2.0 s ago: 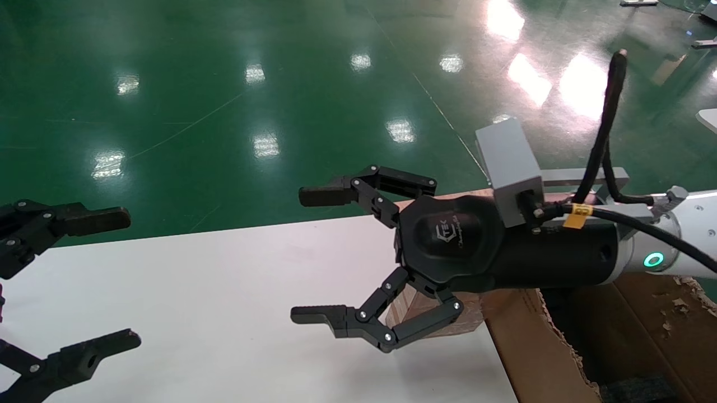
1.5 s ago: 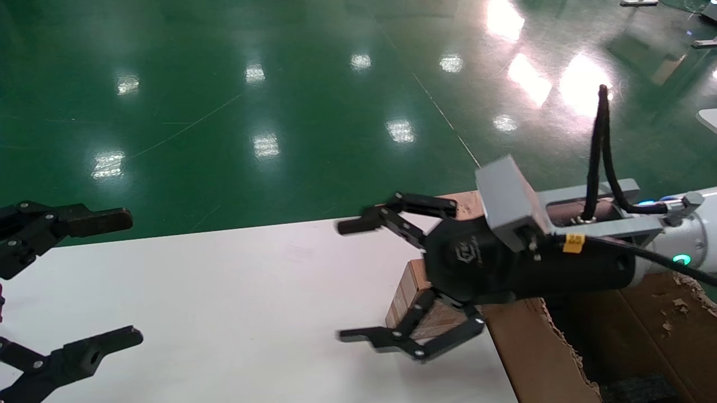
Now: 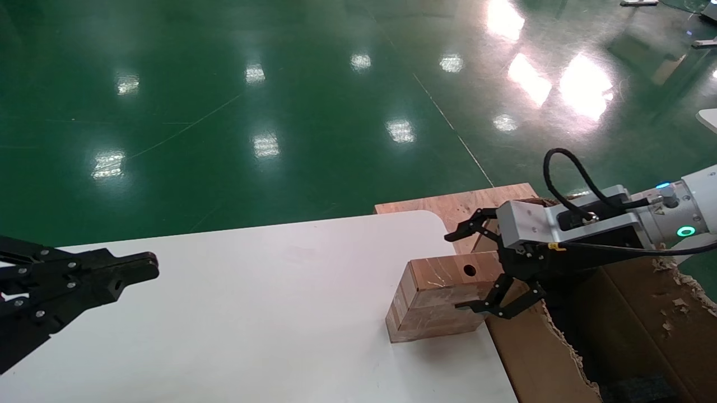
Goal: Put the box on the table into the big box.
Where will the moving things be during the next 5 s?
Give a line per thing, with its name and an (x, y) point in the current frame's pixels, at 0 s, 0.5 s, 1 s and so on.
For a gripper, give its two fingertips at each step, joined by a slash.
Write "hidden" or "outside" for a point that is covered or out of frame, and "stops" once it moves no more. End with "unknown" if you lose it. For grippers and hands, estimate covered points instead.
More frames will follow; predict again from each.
small brown cardboard box: (451, 296) (451, 296) (451, 296) (451, 296) (451, 287) (449, 243) (446, 200) (520, 214) (612, 242) (660, 266) (670, 284)
robot's left gripper: (86, 275)/(85, 265) (86, 273)/(85, 267) (86, 273)/(85, 267) (86, 276)/(85, 264) (82, 294)/(79, 249) (69, 321)/(64, 232) (60, 332)/(56, 226) stops
robot's right gripper: (456, 304)/(446, 250) (472, 311)/(460, 259) (477, 308)/(464, 257) (477, 305)/(464, 256) (474, 303)/(463, 261) (464, 292)/(458, 267) (471, 219)/(471, 196) (659, 173)/(673, 152) outside (714, 254)/outside (711, 281)/outside

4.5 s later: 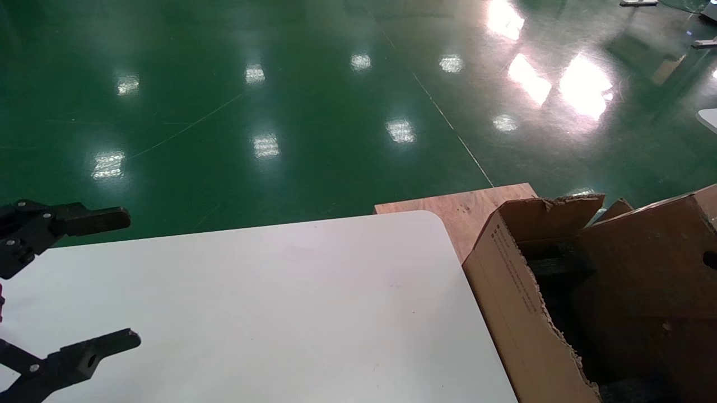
small brown cardboard box: (660, 266) (670, 284) (664, 303) (652, 297) (650, 299) (654, 293) (658, 293) (664, 313) (665, 315) (662, 303) (654, 309)
robot's right gripper: (714, 254)/outside (711, 281)/outside (713, 301)/outside (688, 295)/(705, 291) (680, 297)/(696, 294) (674, 273)/(689, 268) (689, 284)/(705, 280) (716, 311)/outside (716, 309)/outside (704, 296)/outside (692, 301)/(708, 297)

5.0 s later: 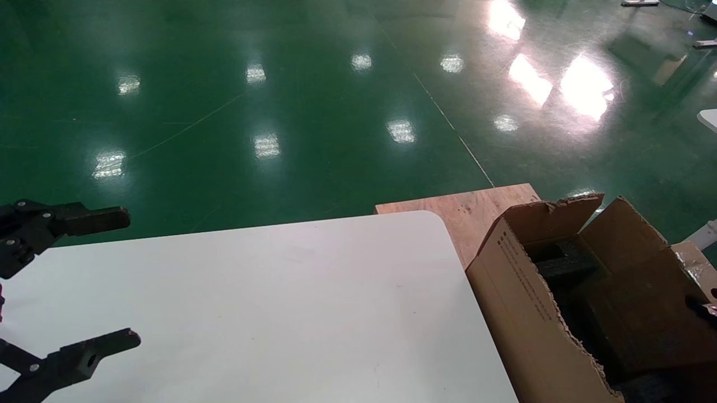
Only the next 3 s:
small brown cardboard box: (654, 309) (649, 310) (640, 315) (624, 323) (608, 332) stops
robot's right gripper: (692, 301)/(708, 297) (685, 303)/(700, 299) (682, 304)/(706, 298) (647, 287)/(681, 272) (541, 236)/(570, 203) (498, 231)/(522, 190) (473, 221)/(492, 174)

